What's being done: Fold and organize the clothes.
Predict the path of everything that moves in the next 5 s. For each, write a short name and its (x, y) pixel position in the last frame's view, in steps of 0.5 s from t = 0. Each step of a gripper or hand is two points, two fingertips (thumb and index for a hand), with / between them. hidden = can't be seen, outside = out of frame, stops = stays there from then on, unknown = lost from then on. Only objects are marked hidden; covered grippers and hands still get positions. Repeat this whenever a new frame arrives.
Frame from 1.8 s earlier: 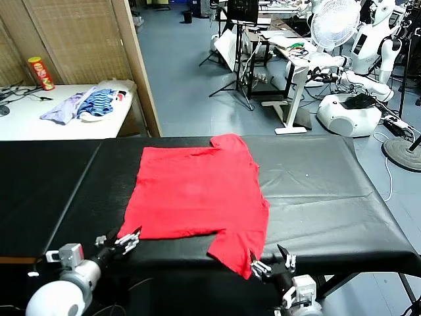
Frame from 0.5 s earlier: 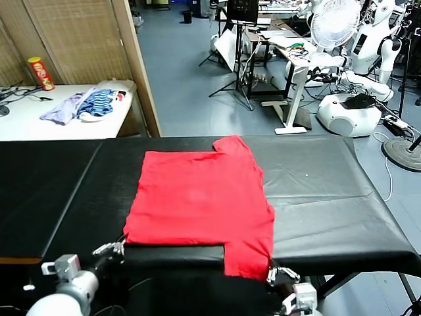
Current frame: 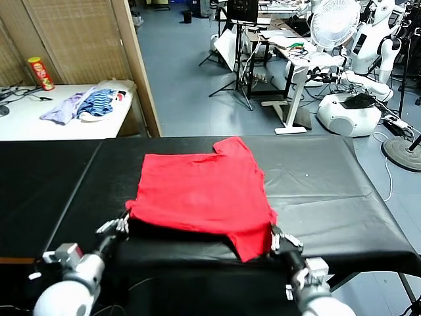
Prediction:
red t-shirt: (207, 195) (204, 184) (203, 184) (203, 184) (201, 188) (199, 195) (197, 203) (193, 208) stops
robot's left gripper: (133, 202)/(135, 201) (138, 197)/(140, 197) (138, 199)/(140, 199) (127, 209)/(147, 210) (136, 218)/(151, 217) (135, 221)/(137, 221) (129, 233)/(131, 234) (108, 254)/(126, 258) (100, 225)/(128, 227) (130, 181)/(152, 182) (128, 177)/(148, 176)
robot's right gripper: (263, 204)/(261, 205) (261, 190)/(259, 190) (261, 184)/(255, 185) (272, 204)/(249, 212) (258, 215)/(254, 217) (265, 223)/(263, 224) (269, 242)/(267, 243) (277, 243)/(253, 252) (286, 198)/(261, 204) (265, 164)/(244, 168) (247, 165)/(228, 168)

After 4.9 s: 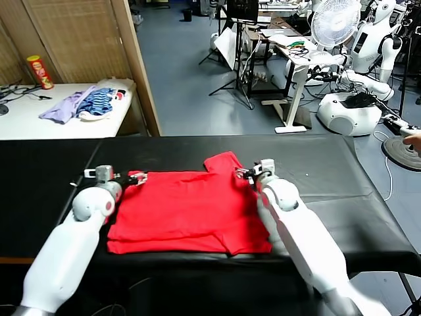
red t-shirt: (191, 210) (191, 210) (191, 208) (189, 211) (188, 220) (187, 225) (187, 228) (186, 227) (187, 225) (190, 216) (191, 215)
human hand: (414, 149)/(403, 141) (415, 151)/(403, 141) (418, 144)/(412, 139) outside outside outside outside outside outside outside outside
robot's left gripper: (128, 176)/(149, 176) (135, 177)/(140, 177) (134, 174)/(136, 174) (129, 180)/(131, 180) (117, 201)/(119, 201) (113, 224)/(115, 224) (101, 214)/(127, 214) (115, 214)/(138, 212) (121, 205)/(124, 205) (126, 192)/(135, 192) (112, 206)/(136, 204)
robot's right gripper: (249, 164)/(230, 168) (238, 165)/(232, 166) (236, 158)/(234, 159) (247, 175)/(245, 176) (249, 200)/(248, 201) (251, 212)/(247, 214) (270, 191)/(248, 195) (254, 193)/(239, 195) (252, 189)/(250, 189) (259, 192)/(245, 194) (265, 193)/(242, 196)

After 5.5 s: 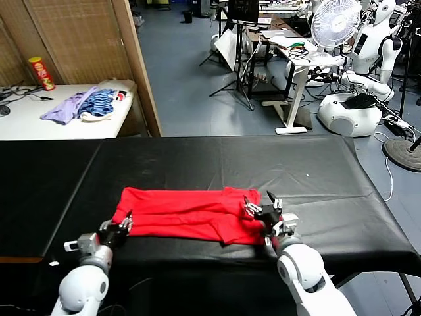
red t-shirt: (191, 215) (169, 215) (162, 213) (165, 213) (173, 214) (176, 215) (178, 212) (180, 210) (180, 209) (151, 205) (99, 197)
robot's left gripper: (126, 216)/(137, 214) (107, 213)/(110, 213) (110, 202)/(113, 202) (181, 202)/(184, 202) (193, 201)/(202, 202) (169, 194)/(192, 192) (134, 203)/(157, 199) (145, 209)/(163, 201) (157, 209)/(160, 206) (128, 201)/(131, 201) (74, 180)/(77, 181)
robot's right gripper: (264, 192)/(241, 195) (266, 190)/(243, 193) (266, 194)/(242, 197) (271, 196)/(247, 198) (262, 195)/(238, 199) (233, 191)/(210, 198) (225, 186)/(204, 198) (231, 181)/(208, 188) (241, 183)/(217, 188) (259, 192)/(234, 197) (259, 192)/(234, 197)

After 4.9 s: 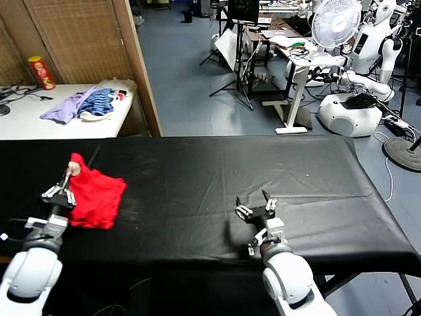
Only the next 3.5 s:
red t-shirt: (93, 196) (134, 201) (165, 207) (170, 205) (182, 199) (187, 197) stops
robot's left gripper: (73, 182)/(76, 183) (159, 200)/(162, 201) (195, 190)/(216, 199) (167, 187)/(193, 195) (153, 191)/(179, 196) (148, 207)/(173, 211) (129, 227)/(156, 231) (118, 240)/(146, 243)
robot's right gripper: (259, 192)/(234, 196) (262, 198)/(238, 203) (225, 214)/(203, 220) (207, 207)/(193, 208) (214, 185)/(211, 186) (259, 199)/(235, 209) (305, 229)/(275, 231) (319, 252)/(288, 252)

